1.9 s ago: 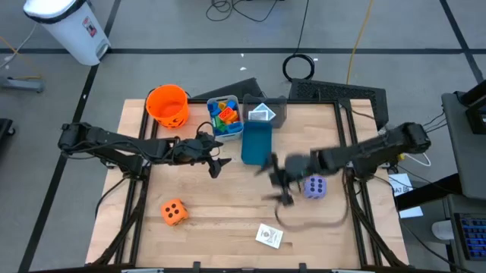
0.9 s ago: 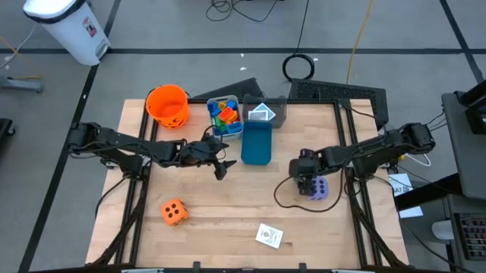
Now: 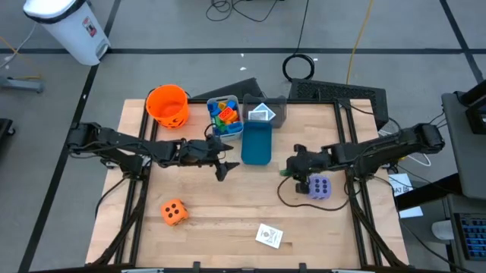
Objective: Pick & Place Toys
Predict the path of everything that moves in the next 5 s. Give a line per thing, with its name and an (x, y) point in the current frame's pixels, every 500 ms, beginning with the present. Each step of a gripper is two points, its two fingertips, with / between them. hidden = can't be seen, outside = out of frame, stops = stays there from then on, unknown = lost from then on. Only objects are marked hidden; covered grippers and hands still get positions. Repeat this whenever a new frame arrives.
green toy block: (286, 173) (270, 171) (258, 171) (256, 171) (254, 171) (254, 171) (250, 163) (232, 139) (222, 127) stops
robot's left gripper: (233, 148)/(240, 163) (240, 160)/(242, 178) (251, 159)/(253, 180) (253, 161)/(254, 181) (252, 161)/(254, 180) (253, 169)/(254, 176) (253, 169)/(254, 174) (228, 131)/(231, 135) (215, 127)/(219, 129) (215, 124)/(219, 126) (213, 122)/(224, 128)
robot's right gripper: (283, 174)/(283, 172) (268, 164)/(268, 161) (260, 172)/(260, 169) (257, 171)/(256, 169) (254, 172)/(254, 169) (254, 172)/(254, 170) (259, 169)/(260, 155) (265, 170)/(265, 152) stops

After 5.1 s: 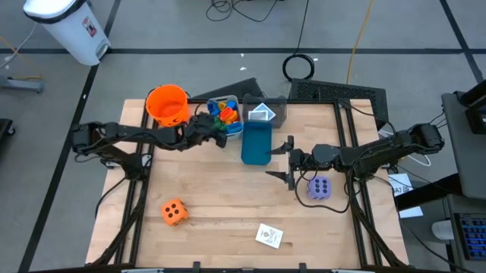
white card box: (270, 236) (270, 236) (270, 236) (270, 236) (268, 231) (258, 219) (238, 210) (238, 212) hidden hidden hidden
robot's left gripper: (216, 122)/(227, 128) (235, 141)/(241, 151) (249, 190)/(246, 206) (265, 221)/(257, 237) (272, 230)/(265, 242) (252, 212)/(250, 221) (242, 196)/(243, 205) (240, 201)/(240, 220) (235, 198)/(237, 217) (234, 202)/(234, 212) (239, 193)/(239, 197)
robot's right gripper: (265, 169)/(265, 152) (265, 170)/(265, 152) (265, 169)/(265, 151) (265, 169)/(265, 150) (268, 183)/(267, 164) (272, 196)/(269, 176) (272, 197)/(269, 177) stops

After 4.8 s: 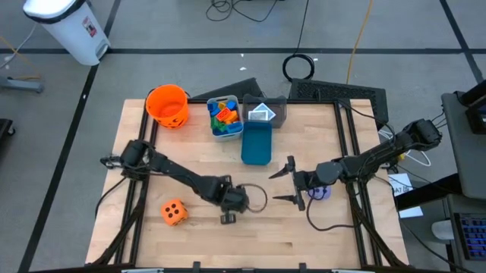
white card box: hidden hidden (249, 187) (249, 186) (250, 183) (254, 163) (262, 126) (269, 109) (271, 112) stops
robot's left gripper: (233, 201)/(233, 205) (249, 186)/(250, 189) (251, 187)/(252, 191) (252, 188)/(252, 191) (254, 185)/(254, 201) (239, 167)/(239, 191) (232, 151)/(235, 172) (229, 138)/(235, 156) stops
robot's right gripper: (272, 197)/(269, 178) (262, 198)/(260, 179) (254, 197)/(252, 181) (251, 192)/(251, 186) (251, 189)/(251, 186) (260, 167)/(260, 163) (267, 120)/(268, 118) (269, 110)/(271, 107) (266, 118)/(273, 106) (295, 176)/(296, 156) (316, 196)/(317, 180)

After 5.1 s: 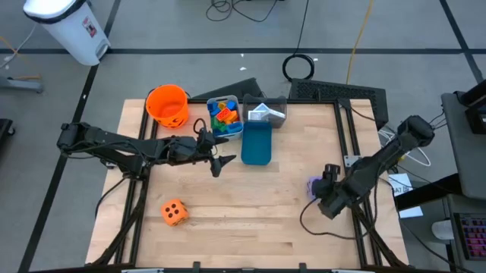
purple die: (319, 187) (317, 186) (314, 182) (301, 177) (280, 162) (260, 147) (260, 137) (260, 136) (259, 139) (257, 142) (257, 137)
robot's right gripper: (317, 197)/(319, 182) (319, 188)/(320, 180) (318, 185)/(319, 181) (304, 183)/(305, 181) (285, 180)/(285, 179) (268, 147)/(269, 147) (262, 135)/(262, 134) (261, 130)/(261, 130) (257, 131)/(258, 129) (251, 150)/(251, 150) (253, 146)/(253, 146)

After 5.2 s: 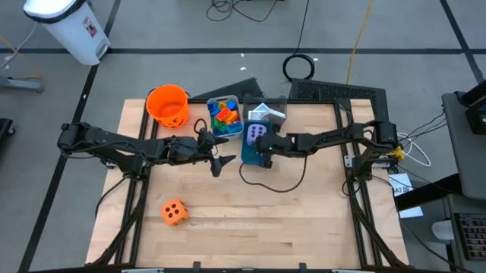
orange die: (175, 212) (175, 212) (175, 212) (175, 212) (177, 213) (181, 216) (186, 219) (199, 213) (222, 180) (240, 155) (246, 153)
robot's left gripper: (229, 140)/(236, 155) (229, 141)/(236, 156) (200, 174)/(208, 189) (164, 194)/(176, 208) (164, 201)/(174, 213) (173, 211)/(179, 221) (178, 213)/(180, 219) (194, 211)/(193, 216) (212, 175)/(210, 182) (234, 149)/(238, 157) (254, 143)/(257, 152)
robot's right gripper: (254, 141)/(254, 141) (253, 136)/(253, 135) (252, 153)/(252, 153) (253, 158)/(253, 158) (252, 157)/(252, 157) (252, 157)/(252, 157) (252, 157)/(252, 157) (252, 157)/(252, 157) (257, 151)/(257, 151) (272, 152)/(272, 152) (274, 154)/(274, 154)

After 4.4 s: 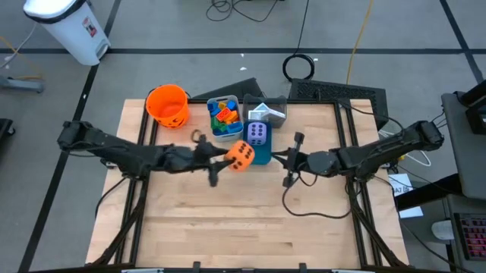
orange die: (239, 155) (245, 154) (250, 152) (255, 150) stops
robot's left gripper: (230, 152)/(233, 161) (252, 142)/(255, 151) (252, 144)/(254, 153) (251, 147)/(253, 156) (250, 143)/(254, 160) (226, 126)/(233, 149) (175, 125)/(179, 147) (191, 143)/(196, 162) (189, 146)/(190, 166) (187, 146)/(188, 165) (192, 149)/(195, 168)
robot's right gripper: (270, 151)/(270, 151) (274, 154)/(274, 154) (274, 155)/(274, 155) (274, 154)/(274, 154) (274, 154)/(274, 154) (274, 154)/(274, 154) (274, 154)/(274, 154) (276, 154)/(276, 154) (303, 145)/(303, 145) (314, 148)/(314, 148) (310, 161)/(310, 161)

